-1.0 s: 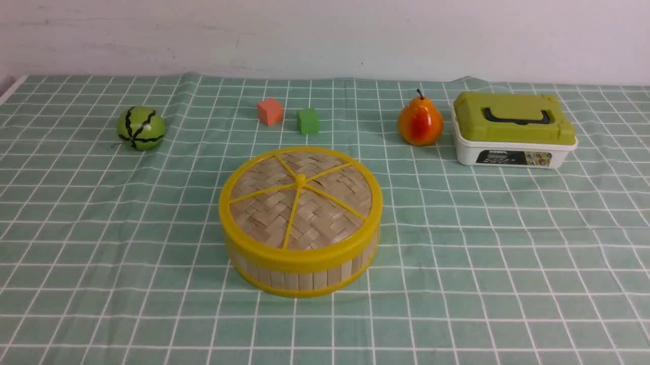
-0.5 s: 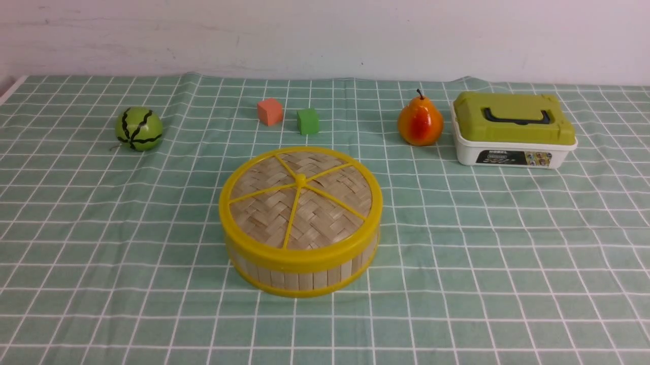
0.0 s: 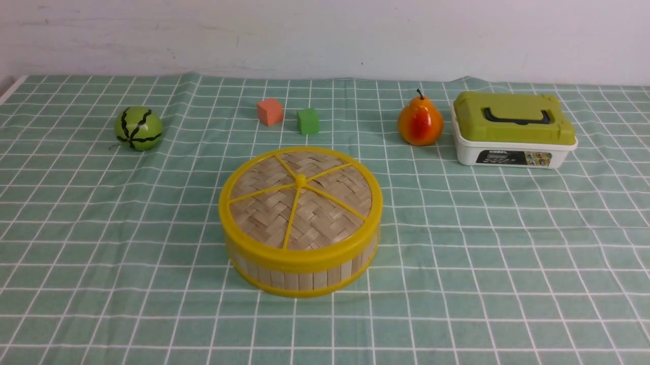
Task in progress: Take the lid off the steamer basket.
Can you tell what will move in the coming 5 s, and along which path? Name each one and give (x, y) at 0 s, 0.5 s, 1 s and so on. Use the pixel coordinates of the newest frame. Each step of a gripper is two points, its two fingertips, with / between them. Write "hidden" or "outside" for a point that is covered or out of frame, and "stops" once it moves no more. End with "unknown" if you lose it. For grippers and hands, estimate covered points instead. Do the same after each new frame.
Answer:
woven steamer lid with yellow rim: (301, 207) (301, 207) (301, 207) (301, 207) (301, 207) (301, 207) (301, 207) (301, 207) (301, 207) (294, 160) (185, 118)
robot's left gripper: outside outside outside/(47, 360) outside (118, 272)/(118, 272) (221, 213)/(221, 213) (298, 183)/(309, 184) (288, 180)/(314, 183) (293, 181)/(308, 184) (294, 169)/(303, 170) (174, 35)/(186, 35)

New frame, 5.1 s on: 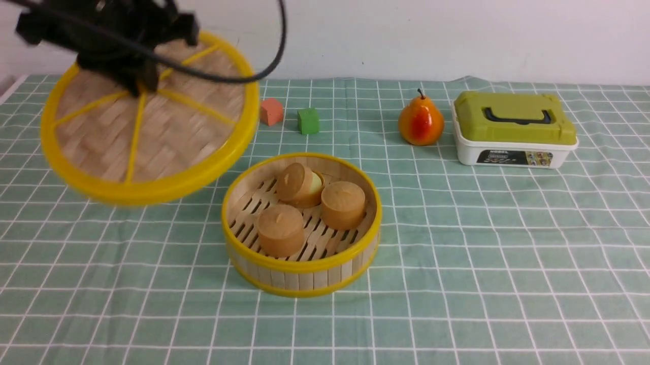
woven steamer lid with yellow rim: (150, 118) (88, 267) (139, 269) stops
robot's left gripper: (133, 89)/(146, 89) (86, 238)/(97, 237) (124, 238)/(154, 235) (116, 152)/(116, 152) (19, 214)/(19, 214) outside (9, 282)/(9, 282) (17, 340)/(17, 340) outside outside outside

